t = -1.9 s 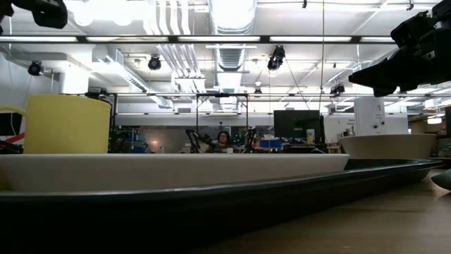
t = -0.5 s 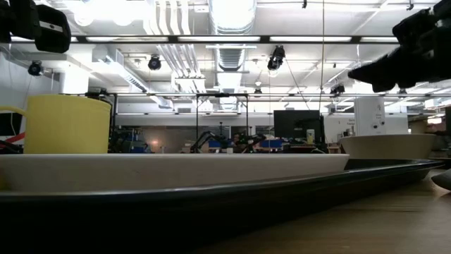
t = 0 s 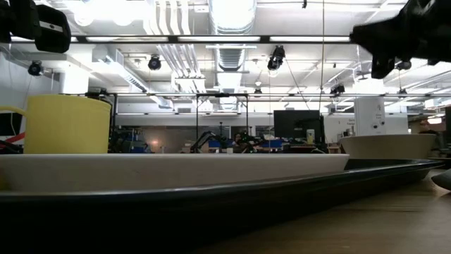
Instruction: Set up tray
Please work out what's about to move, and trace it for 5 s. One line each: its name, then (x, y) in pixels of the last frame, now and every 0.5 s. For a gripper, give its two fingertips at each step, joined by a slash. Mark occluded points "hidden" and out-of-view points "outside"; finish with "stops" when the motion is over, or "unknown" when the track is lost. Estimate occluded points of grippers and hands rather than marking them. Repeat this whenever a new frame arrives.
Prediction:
robot's right gripper: (351, 31)/(348, 36) (354, 9)/(351, 14) (360, 21)/(358, 26) (371, 54)/(369, 57) (404, 86)/(402, 87) (401, 88)/(396, 90) (390, 104)/(384, 101) (390, 126)/(384, 121) (395, 143)/(388, 136) (402, 159)/(392, 149) (401, 164)/(393, 155)

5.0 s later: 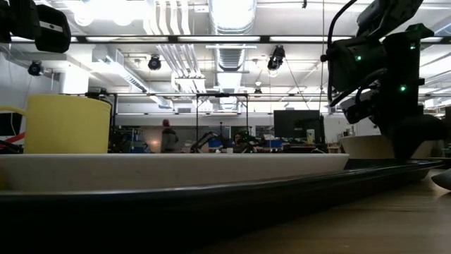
white bowl: (388, 150) (388, 151) (383, 141) (374, 127) (344, 106) (299, 102) (260, 99) (226, 82) (188, 61) (181, 60) (171, 105)
robot's right gripper: (401, 164)/(393, 155) (397, 160)/(397, 159) (396, 158)/(396, 158) (387, 139)/(387, 139) (358, 110)/(358, 110) (321, 113)/(321, 113) (296, 113)/(296, 113) (281, 114)/(281, 114) (268, 105)/(268, 105) (262, 107)/(262, 107) (255, 138)/(255, 138)

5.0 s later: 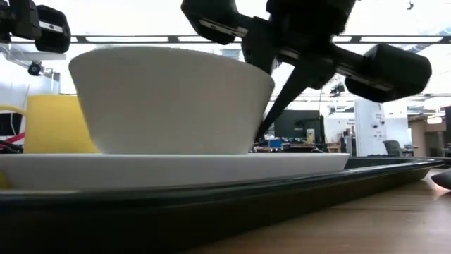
white bowl: (171, 105) (178, 112) (177, 120) (172, 128) (170, 129) (167, 130) stops
robot's right gripper: (255, 138)/(255, 138) (270, 139)/(270, 139) (265, 168)/(265, 167) (256, 160)/(256, 160) (253, 160)/(253, 160) (252, 157)/(248, 156) (256, 155)/(228, 144) (262, 152)/(223, 137) (266, 137)/(228, 124) (277, 117)/(244, 107) (276, 103)/(245, 95)

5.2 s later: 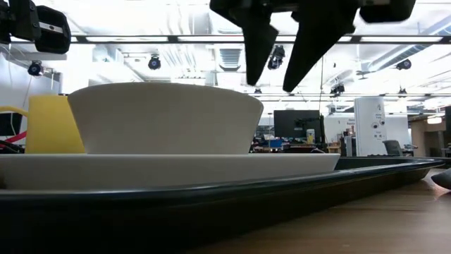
robot's right gripper: (286, 91)/(256, 86) (354, 77)/(317, 78) (443, 59)/(386, 68) outside outside outside outside outside outside outside outside

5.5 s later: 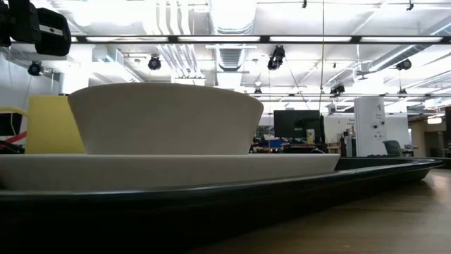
gray cloth napkin: hidden (450, 170) (441, 138) (368, 95) (279, 113) (270, 131) (313, 148) (325, 152) (324, 160) (317, 169) (317, 169)
robot's right gripper: outside outside outside (346, 32)/(346, 32) (257, 30)/(257, 30) (299, 104)/(299, 104) (340, 127)/(340, 127) (348, 131)/(348, 133) (350, 128)/(348, 135) (328, 126)/(330, 131) (295, 118)/(294, 121)

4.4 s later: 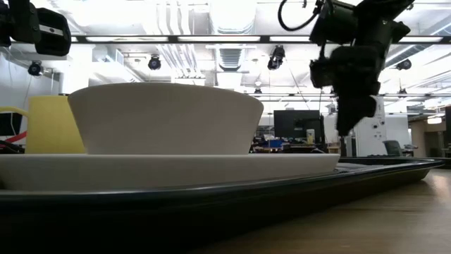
gray cloth napkin: (317, 169) (317, 169) (317, 169) (317, 169) (318, 169) (319, 169) (325, 168) (334, 167) stops
robot's right gripper: (339, 130)/(341, 135) (296, 109)/(297, 114) (281, 142)/(278, 143) (283, 150)/(285, 151) (291, 155)/(296, 156) (307, 179)/(309, 179) (313, 172)/(313, 172) (318, 166)/(318, 167) (302, 158)/(303, 159) (283, 150)/(285, 150) (281, 146)/(284, 146)

